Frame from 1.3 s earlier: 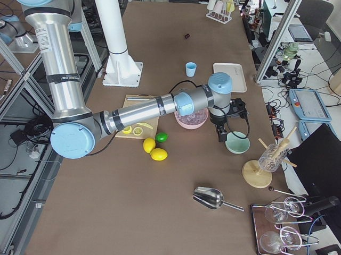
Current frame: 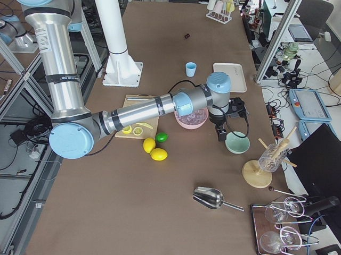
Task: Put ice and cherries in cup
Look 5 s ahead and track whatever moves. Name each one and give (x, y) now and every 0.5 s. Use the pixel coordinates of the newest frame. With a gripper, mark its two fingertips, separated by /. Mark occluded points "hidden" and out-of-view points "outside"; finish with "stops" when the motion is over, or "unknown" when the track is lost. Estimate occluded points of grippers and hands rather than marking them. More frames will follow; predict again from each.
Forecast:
clear ice cube: (191, 121) (191, 121) (191, 121) (191, 121) (191, 121) (191, 121) (191, 121) (191, 121) (192, 119) (197, 111) (202, 102)
robot's right gripper: (215, 124)/(221, 140) (215, 121)/(221, 137) (215, 102)/(223, 115) (205, 90)/(212, 102) (193, 98)/(199, 110) (188, 106)/(193, 116) (186, 111)/(191, 121) (186, 112)/(190, 120) (185, 113)/(189, 121) (188, 114)/(189, 117) (194, 107)/(196, 110)

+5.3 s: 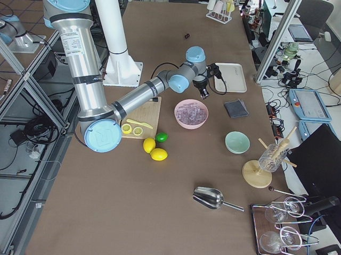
clear ice cube: (206, 97) (202, 84) (198, 71) (194, 59) hidden hidden hidden hidden hidden hidden hidden
robot's right gripper: (202, 95)/(204, 98) (208, 68)/(209, 71) (199, 56)/(200, 59) (193, 57)/(195, 60) (194, 60)/(195, 62) (193, 61)/(195, 64) (193, 55)/(198, 64) (202, 57)/(206, 68) (205, 70)/(209, 82) (203, 91)/(208, 103) (200, 98)/(204, 109)

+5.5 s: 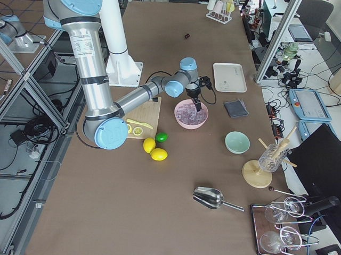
clear ice cube: (196, 116) (196, 116) (196, 116) (196, 115) (195, 113) (199, 105) (205, 94) (206, 82) (199, 66) (195, 59) (193, 58)
robot's right gripper: (194, 101)/(199, 111) (192, 104)/(197, 114) (191, 108)/(196, 117) (191, 109)/(195, 117) (192, 111)/(193, 113) (193, 109)/(194, 112) (201, 99)/(202, 102) (208, 76)/(208, 79) (200, 60)/(200, 63) (192, 55)/(193, 57) (192, 55)/(192, 57)

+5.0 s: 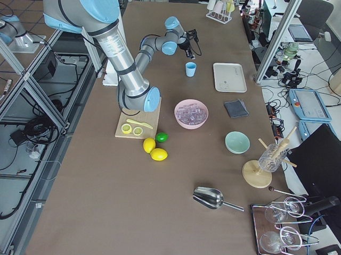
robot's right gripper: (192, 55)/(192, 58) (192, 58)/(193, 61) (192, 60)/(192, 63) (191, 52)/(193, 61) (196, 62)/(200, 73) (196, 79)/(198, 91) (192, 96)/(194, 107) (190, 103)/(191, 113) (188, 107)/(190, 115) (188, 110)/(190, 117) (189, 111)/(190, 115)

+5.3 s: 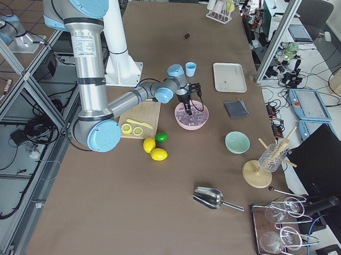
clear ice cube: (190, 115) (196, 98) (201, 82) (205, 66) (202, 62) (198, 62) (194, 63) hidden hidden hidden hidden
robot's left gripper: outside outside outside outside outside outside outside outside outside outside (207, 7)/(206, 11)
robot's right gripper: (190, 111)/(190, 114) (194, 106)/(195, 110) (203, 82)/(204, 86) (204, 62)/(206, 66) (200, 58)/(202, 61) (198, 58)/(200, 61) (193, 60)/(194, 63) (191, 58)/(194, 64) (198, 56)/(202, 66) (216, 70)/(222, 80) (220, 92)/(228, 104)

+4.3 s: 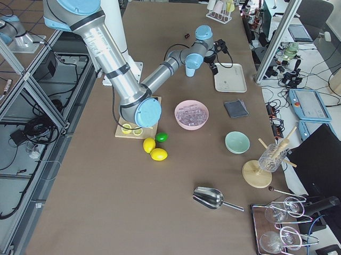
robot's left gripper: outside (209, 0)/(208, 5) (203, 16)/(201, 21) (201, 21)/(198, 26) (199, 25)/(195, 29) (196, 29)/(192, 32) (193, 31)/(189, 34) (190, 33)/(187, 36) (189, 34)/(185, 37) stops
robot's right gripper: (208, 63)/(214, 74) (220, 85)/(228, 96) (219, 97)/(227, 109) (220, 99)/(228, 111) (222, 98)/(230, 110) (223, 96)/(231, 108) (223, 97)/(232, 108) (224, 98)/(232, 110) stops

